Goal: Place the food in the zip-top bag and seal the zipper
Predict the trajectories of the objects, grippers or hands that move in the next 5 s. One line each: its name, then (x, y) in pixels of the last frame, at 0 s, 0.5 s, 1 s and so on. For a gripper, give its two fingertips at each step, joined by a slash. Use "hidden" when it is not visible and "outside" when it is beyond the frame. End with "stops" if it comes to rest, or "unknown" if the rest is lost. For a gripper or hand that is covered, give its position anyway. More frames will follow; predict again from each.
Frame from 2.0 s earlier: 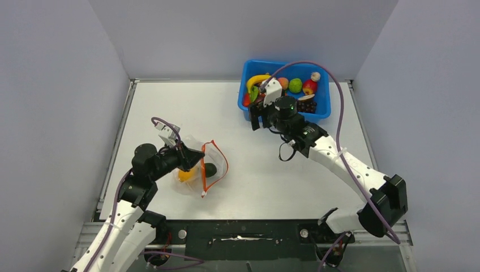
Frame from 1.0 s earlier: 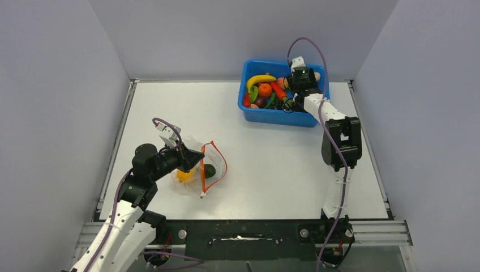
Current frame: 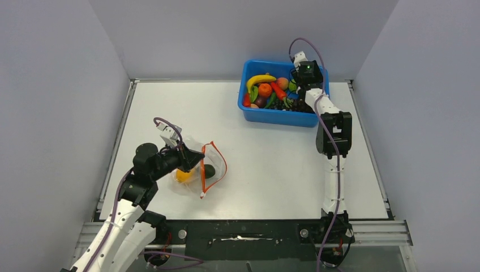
off-white garlic bulb: hidden hidden hidden hidden hidden hidden hidden (271, 114) (237, 134) (219, 151) (215, 162)
dark green avocado: (209, 171) (209, 171) (209, 171) (209, 171) (209, 171) (209, 171) (209, 171) (209, 166) (211, 162) stops
robot's left gripper: (204, 154)/(204, 154) (204, 154)/(204, 154) (204, 154)/(204, 154) (204, 154)/(204, 154) (203, 154)/(203, 154) (203, 154)/(203, 154) (203, 154)/(203, 154) (202, 148)/(202, 148) (204, 143)/(204, 143) stops
robot's right gripper: (309, 81)/(320, 76) (312, 76)/(324, 71) (312, 79)/(320, 75) (312, 79)/(319, 77) (311, 82)/(317, 80) (298, 90)/(305, 88) (286, 98)/(293, 96) (270, 113)/(276, 111) (236, 133)/(241, 131) (217, 147)/(222, 144) (211, 149)/(222, 144)

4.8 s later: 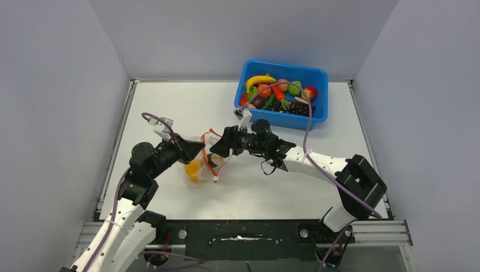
off-white garlic bulb: (216, 159) (213, 168) (212, 175) stops
robot's right gripper: (211, 149)/(221, 145) (219, 144)/(229, 138) (256, 113)/(268, 109) (291, 99)/(305, 95) (299, 92)/(316, 88) (300, 95)/(317, 90) (303, 96)/(317, 92) (304, 98)/(316, 94) (307, 94)/(318, 91) (301, 91)/(316, 86) (303, 94)/(318, 87)

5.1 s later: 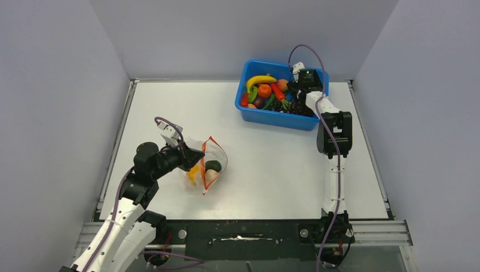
red-yellow apple: hidden hidden hidden hidden (290, 101) (260, 118) (235, 134) (221, 147) (211, 152) (213, 154) (216, 158)
robot's left gripper: (204, 153)/(204, 153) (204, 153)/(204, 153) (204, 153)/(204, 153) (203, 153)/(203, 153) (203, 153)/(203, 153) (202, 153)/(202, 153) (203, 145)/(203, 145) stops
robot's right gripper: (302, 95)/(318, 87) (305, 93)/(317, 87) (305, 94)/(317, 89) (303, 95)/(317, 92) (284, 101)/(299, 98) (256, 125)/(268, 119) (233, 140)/(241, 131) (218, 158)/(226, 149) (210, 156)/(219, 149) (206, 156)/(218, 148) (217, 146)/(229, 138)

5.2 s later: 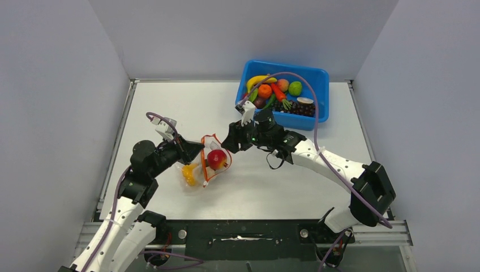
red-yellow apple: (217, 159) (211, 158) (205, 156) (201, 153) (197, 149) stops
yellow bell pepper: (190, 174) (199, 174) (209, 174) (206, 171) (195, 168) (189, 167) stops
robot's left gripper: (203, 144)/(203, 144) (203, 145)/(203, 145) (198, 143)/(198, 143) (192, 129)/(192, 129) (201, 142)/(201, 142) (202, 145)/(202, 145) stops
robot's right gripper: (223, 145)/(230, 140) (228, 153)/(230, 152) (219, 140)/(219, 140) (219, 138)/(219, 138) (223, 143)/(226, 141) (247, 116)/(258, 113) (279, 92)/(294, 90) (294, 86)/(310, 84) (290, 87)/(306, 86) stops

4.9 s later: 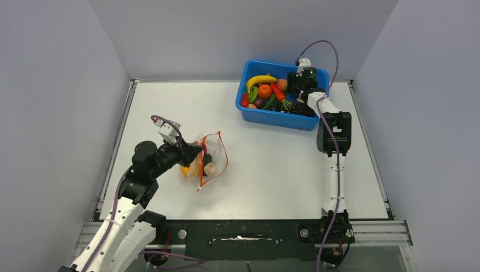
light green round fruit: (295, 88) (297, 88) (297, 91) (286, 100) (257, 118) (227, 138) (215, 153) (202, 174) stops
robot's right gripper: (291, 87)/(302, 85) (292, 89)/(303, 88) (297, 86)/(309, 85) (278, 97)/(290, 94) (250, 119)/(260, 112) (220, 145)/(227, 134) (215, 155)/(222, 143) (211, 154)/(221, 139) (216, 144)/(227, 131) (248, 113)/(262, 106) (272, 96)/(287, 93)

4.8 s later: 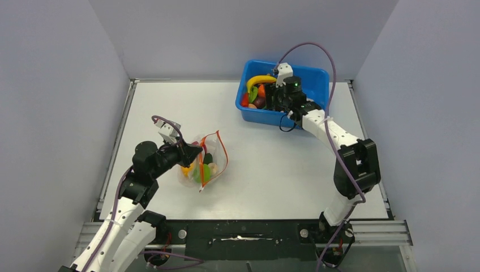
pink-orange peach: hidden hidden (283, 85) hidden hidden hidden (284, 90) (252, 121) (232, 138) (218, 150) (216, 157)
robot's right gripper: (268, 98)/(282, 94) (277, 89)/(291, 87) (276, 82)/(290, 81) (279, 84)/(289, 83) (279, 84)/(288, 83) (282, 86)/(292, 86) (282, 88)/(293, 87) (251, 120)/(259, 116) (221, 144)/(228, 137) (216, 148)/(224, 142) (210, 152)/(218, 146)

